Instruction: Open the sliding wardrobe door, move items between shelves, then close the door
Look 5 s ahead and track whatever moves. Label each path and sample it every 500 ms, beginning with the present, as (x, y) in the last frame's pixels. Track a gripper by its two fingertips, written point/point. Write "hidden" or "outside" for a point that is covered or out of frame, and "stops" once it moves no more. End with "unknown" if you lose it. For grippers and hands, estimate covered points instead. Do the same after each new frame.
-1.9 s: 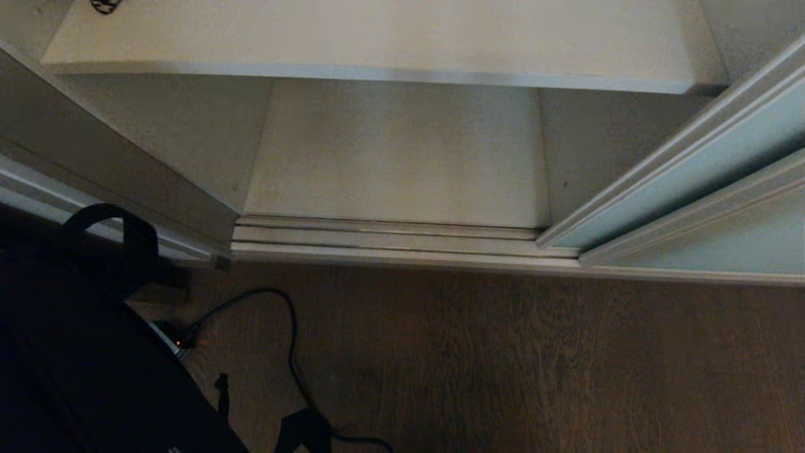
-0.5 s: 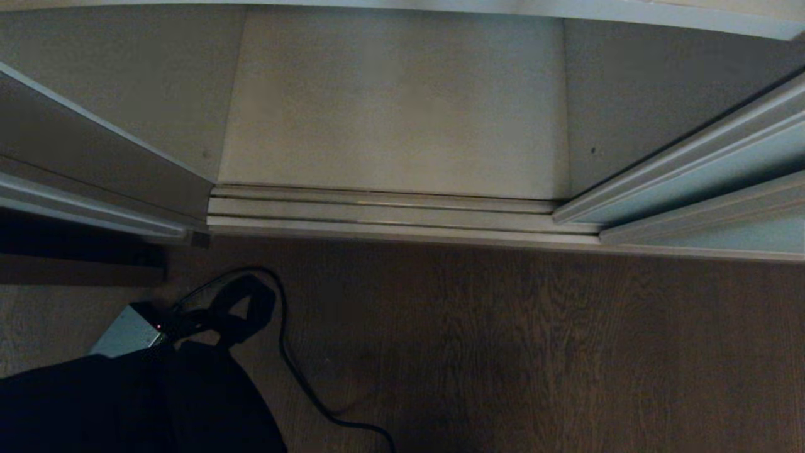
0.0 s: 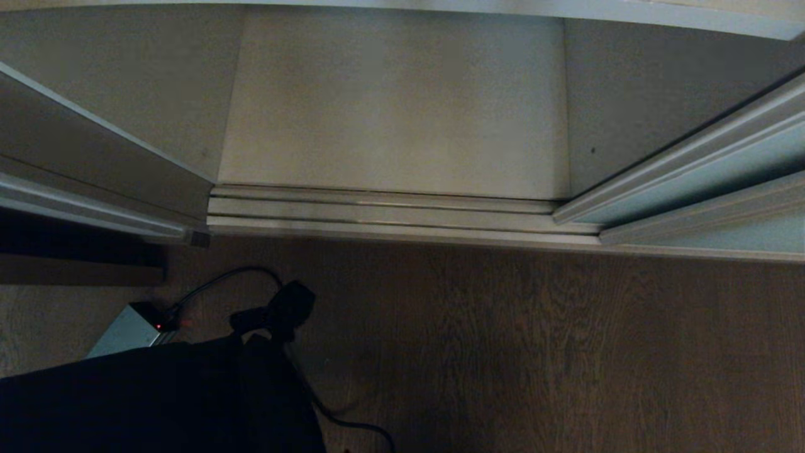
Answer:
black bag: (151, 409) (181, 392) (206, 369) (237, 338) (268, 299) (292, 257) (303, 248) (310, 243) (311, 241) (310, 228) (307, 200)
robot's left gripper: outside outside (166, 380)/(168, 374) (203, 320)/(205, 315) (240, 252)/(242, 247) (273, 224)/(275, 220) (291, 218)/(292, 215) (295, 188)/(297, 184) (303, 183)/(304, 180) (305, 163)/(306, 161) (294, 120)/(295, 117)

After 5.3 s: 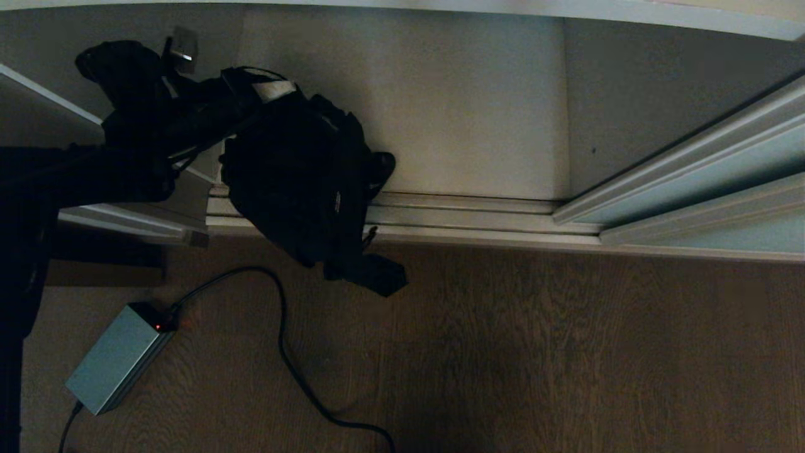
black bag: (304, 176) (306, 150) (311, 131) (317, 140) (323, 148) (328, 158) (326, 163) (321, 154) stops
frosted glass sliding door: (740, 224) (740, 224) (740, 224) (740, 226) (740, 229) (739, 237) (729, 275) (723, 289) stops
robot's left gripper: (283, 84)/(283, 82) (273, 64)/(274, 63) (265, 59)/(266, 59) (277, 105)/(278, 104) (281, 119)/(282, 118) (291, 124)/(292, 123) (288, 122)/(289, 121) (273, 111)/(275, 110) (270, 115)/(284, 108) (271, 128)/(299, 123) (262, 104)/(298, 104)

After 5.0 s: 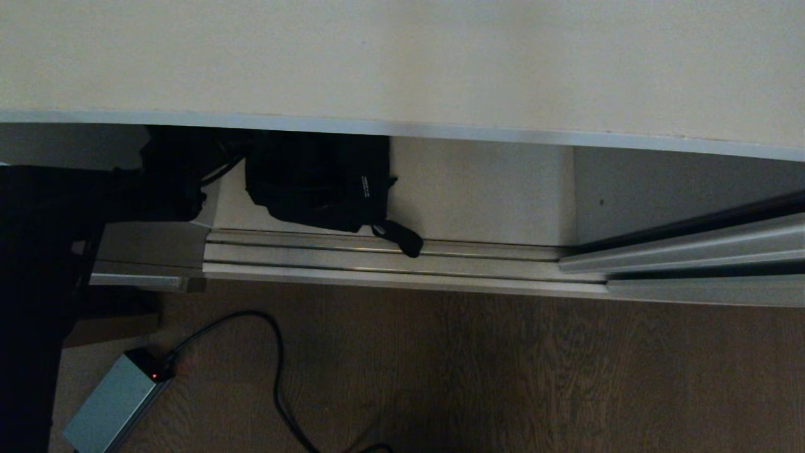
black bag: (317, 152) (317, 152) (317, 152) (315, 152) (313, 151) (312, 151) (312, 148) (314, 128) (316, 108) (317, 96) (317, 93)
frosted glass sliding door: (723, 289) (723, 289) (723, 289) (723, 289) (723, 289) (723, 289) (724, 286) (730, 258) (735, 230) (738, 214) (738, 211)
robot's left gripper: (262, 104)/(298, 104) (261, 117)/(300, 120) (252, 139)/(295, 145) (235, 107)/(284, 113) (226, 88)/(279, 95) (224, 114)/(277, 122) (203, 95)/(262, 102) (218, 100)/(273, 101) (218, 99)/(274, 100) (212, 89)/(270, 90) (228, 96)/(252, 95)

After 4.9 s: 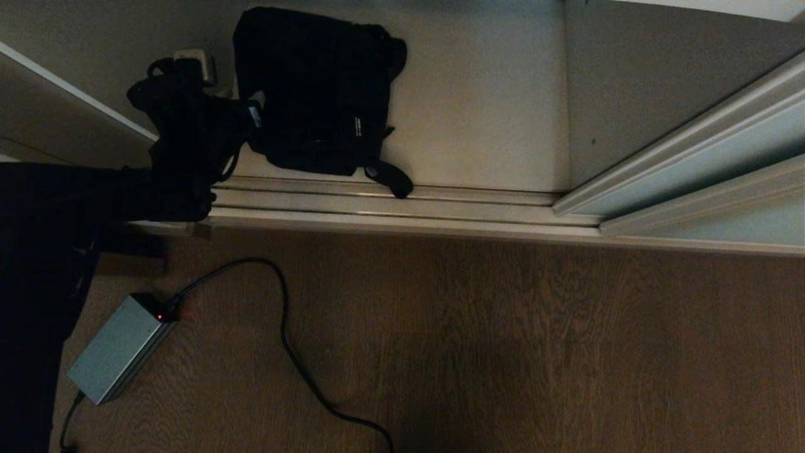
black bag: (317, 93) (317, 93) (317, 93) (317, 93) (317, 94) (318, 96) (318, 96) (320, 102) (331, 134) (341, 164) (346, 189)
robot's left gripper: (227, 96)/(255, 95) (251, 131)/(252, 131) (229, 162)/(230, 161) (99, 230)/(101, 230) outside outside stops

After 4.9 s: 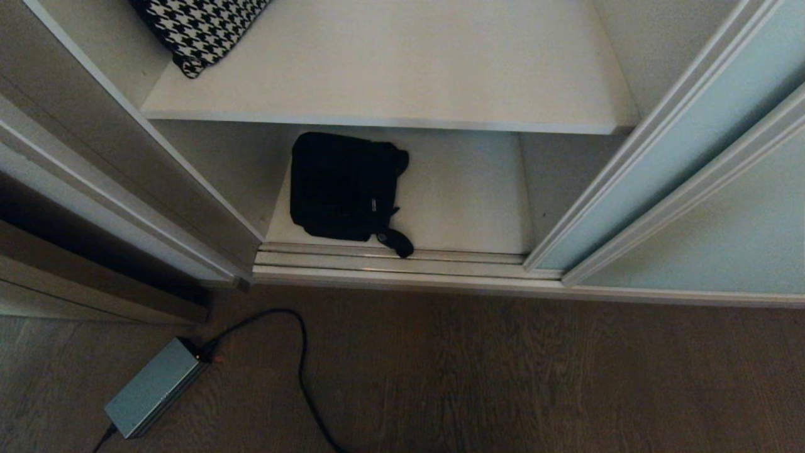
black bag: (346, 187) (349, 202) (352, 216) (355, 229) stops
frosted glass sliding door: (724, 219) (722, 214) (719, 209) stops

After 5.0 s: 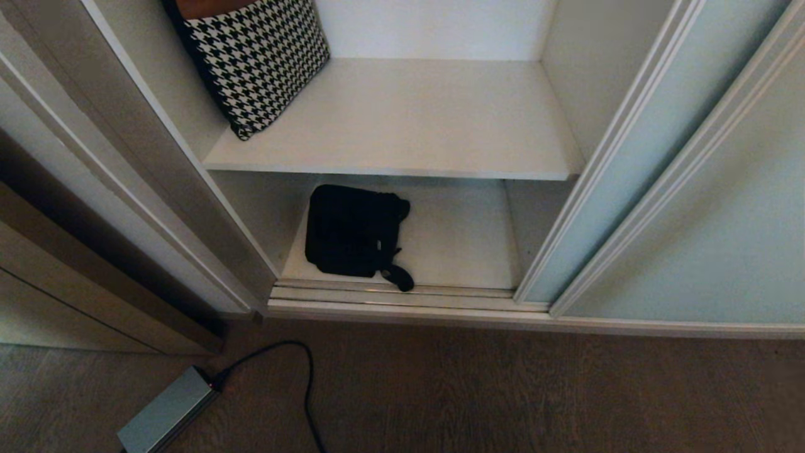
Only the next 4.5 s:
frosted glass sliding door: (717, 204) (717, 204) (717, 204) (717, 204) (717, 204) (717, 204) (717, 204) (716, 204) (711, 202) (694, 187)
robot's right gripper: outside outside outside (792, 159)/(792, 160) (759, 166)/(759, 167) (739, 171)/(739, 172) (716, 170)/(716, 171) (701, 170)/(701, 170) (685, 170)/(686, 171) (651, 166)/(651, 167)

